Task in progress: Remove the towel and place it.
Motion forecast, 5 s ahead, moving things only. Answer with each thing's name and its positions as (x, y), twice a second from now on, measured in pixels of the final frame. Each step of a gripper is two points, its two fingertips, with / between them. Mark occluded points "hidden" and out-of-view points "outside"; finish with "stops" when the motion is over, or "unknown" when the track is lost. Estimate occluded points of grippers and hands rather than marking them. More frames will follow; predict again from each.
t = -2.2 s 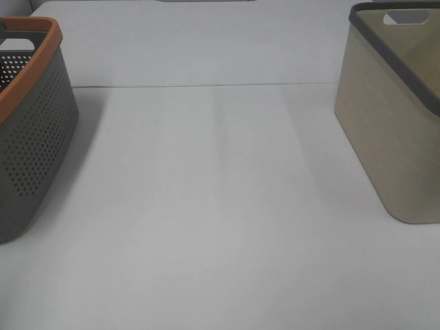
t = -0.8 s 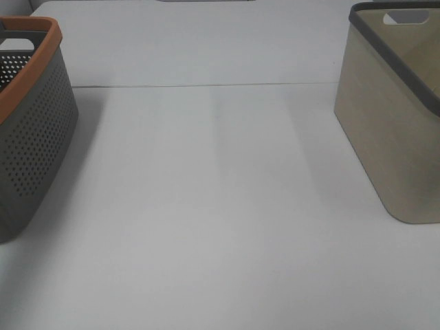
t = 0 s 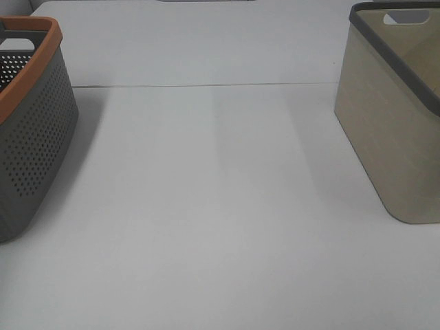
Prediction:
brown towel: hidden hidden hidden hidden hidden hidden hidden (10, 43) (55, 41) (140, 37) (225, 34)

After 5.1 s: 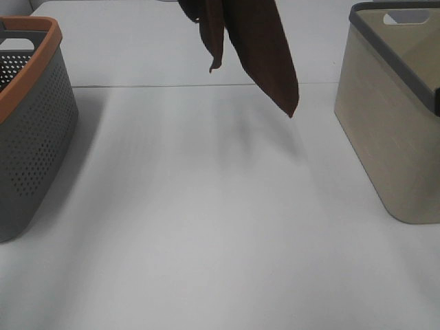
brown towel: (247, 33) (223, 45) (269, 55) (239, 66) (269, 63) (283, 62) (275, 65) (269, 68) (276, 70) (252, 82) (192, 104)
right gripper: outside (311, 80)/(323, 70) (253, 76)/(285, 63) (252, 82)/(289, 66) (249, 82)/(288, 67) (248, 86)/(286, 70) (250, 91)/(285, 76) (252, 96)/(283, 82) (260, 99)/(279, 88) (258, 104)/(268, 97) (246, 112)/(249, 106)

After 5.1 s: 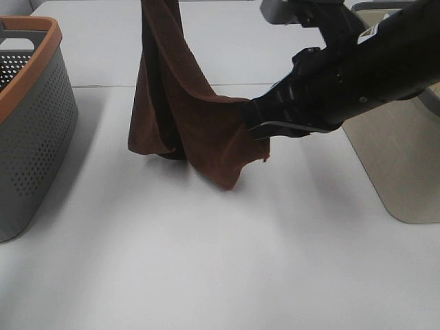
brown towel: (184, 107) (223, 87) (218, 68) (214, 66) (222, 70) (230, 76) (234, 96) (233, 110) (226, 122) (224, 132) (221, 142)
left gripper: outside outside outside outside outside (142, 54)/(146, 53) (142, 91)/(147, 89) (139, 109)/(144, 107) (134, 143)/(138, 141) (135, 159)/(140, 157) (131, 172)/(137, 171)
right gripper: (245, 113)/(247, 107) (301, 45)/(303, 40) outside outside outside (311, 43)/(313, 43) (312, 73)/(316, 74) (313, 95)/(317, 96) (307, 113)/(311, 114) (309, 139)/(313, 140) (313, 177)/(318, 178)

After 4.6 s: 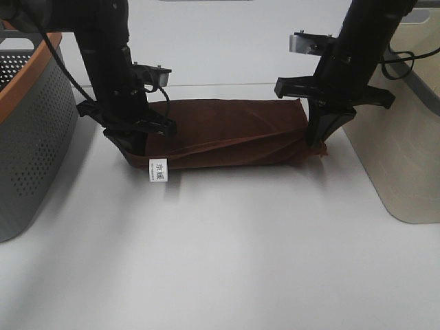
brown towel: (224, 133) (221, 146) (223, 160) (232, 171) (215, 185) (210, 190) (207, 192) stops
left gripper: (135, 162)/(140, 160) (127, 177)/(135, 177) (106, 185)/(133, 192) (92, 156)/(137, 170) (73, 177)/(119, 194) (69, 190)/(114, 207) (66, 201)/(111, 219) (71, 181)/(117, 196) (79, 150)/(126, 161) outside outside
right gripper: (309, 144)/(314, 145) (311, 180)/(320, 181) (304, 187)/(332, 188) (295, 169)/(342, 177) (297, 148)/(345, 157) (295, 142)/(343, 151) (292, 139)/(339, 148) (291, 138)/(338, 147) (291, 138)/(337, 146) (307, 120)/(355, 129) (334, 92)/(385, 101)

